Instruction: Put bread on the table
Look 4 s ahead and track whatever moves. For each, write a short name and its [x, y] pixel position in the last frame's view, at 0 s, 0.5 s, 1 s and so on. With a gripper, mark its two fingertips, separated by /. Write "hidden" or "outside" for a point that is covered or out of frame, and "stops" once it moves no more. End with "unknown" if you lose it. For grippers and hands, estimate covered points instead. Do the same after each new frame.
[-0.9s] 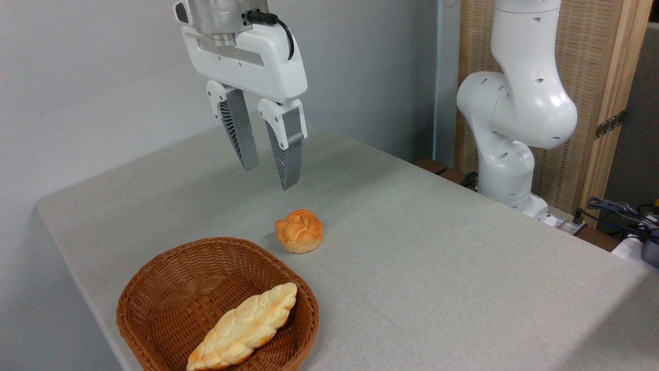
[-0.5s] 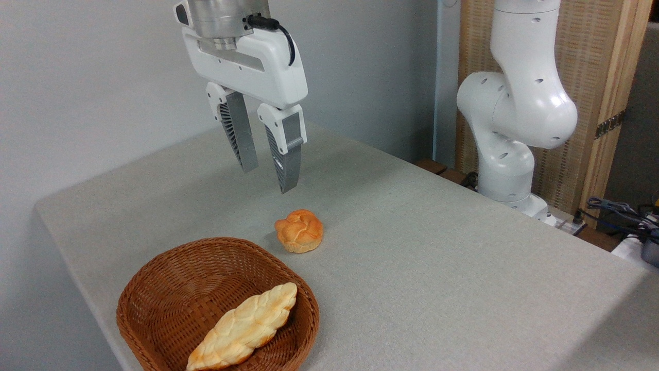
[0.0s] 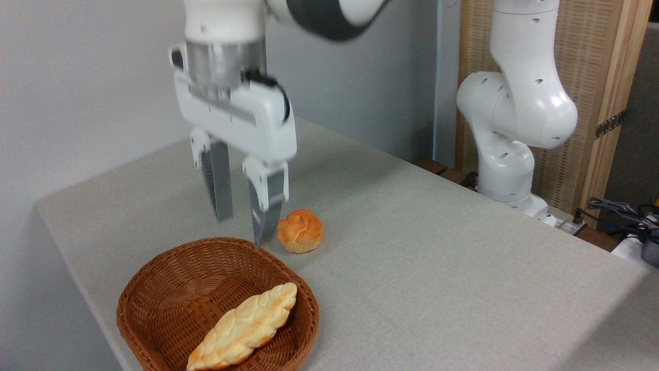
long braided bread: [243, 328] [244, 331] [225, 319] [202, 304] [212, 250] [284, 207] [329, 216] [346, 236] [348, 236]
robot gripper: [223, 220]/[263, 244] [244, 292]/[277, 316] [233, 294]/[259, 315] [214, 280]/[232, 295] [226, 227]/[240, 238] [293, 187]/[306, 196] [335, 197]/[346, 207] [333, 194]/[355, 212] [307, 172]/[347, 198]

